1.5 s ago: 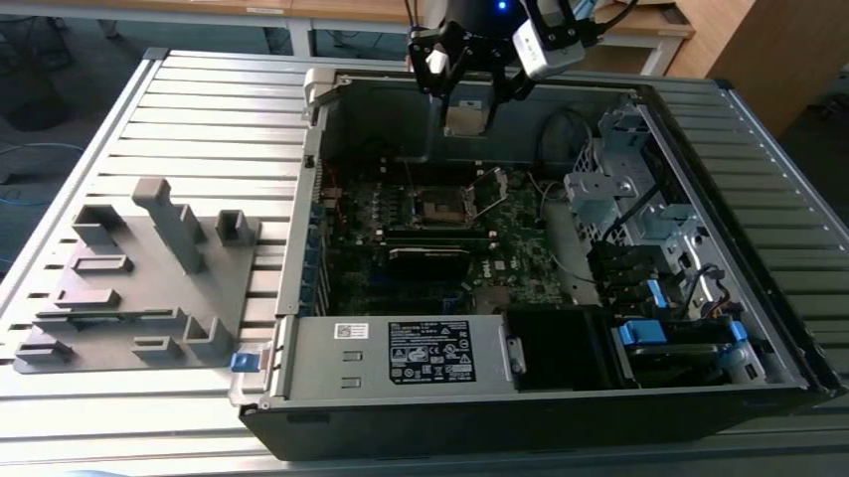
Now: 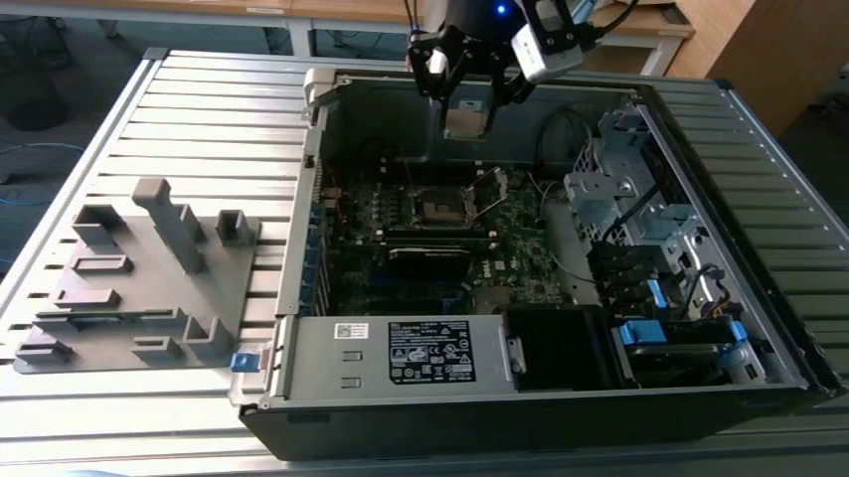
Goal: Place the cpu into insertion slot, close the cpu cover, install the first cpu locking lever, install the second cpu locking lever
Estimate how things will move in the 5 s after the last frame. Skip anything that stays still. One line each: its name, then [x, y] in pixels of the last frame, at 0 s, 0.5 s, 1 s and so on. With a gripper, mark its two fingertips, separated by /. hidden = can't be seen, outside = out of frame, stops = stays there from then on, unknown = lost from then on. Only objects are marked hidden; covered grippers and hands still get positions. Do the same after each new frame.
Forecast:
square silver CPU: [464, 125] [464, 127] [463, 132] [460, 138] [459, 144] [457, 151] [455, 157] [454, 162] [452, 167] [451, 171] [450, 176]
gripper: [483, 131]/[446, 131] [483, 133]/[446, 133] [482, 139]/[445, 139] [480, 145]/[443, 144] [478, 150]/[442, 150] [476, 155]/[441, 155] [474, 160]/[439, 161] [472, 165]/[438, 166] [471, 169]/[437, 171] [469, 174]/[436, 176] [469, 179]/[436, 180]

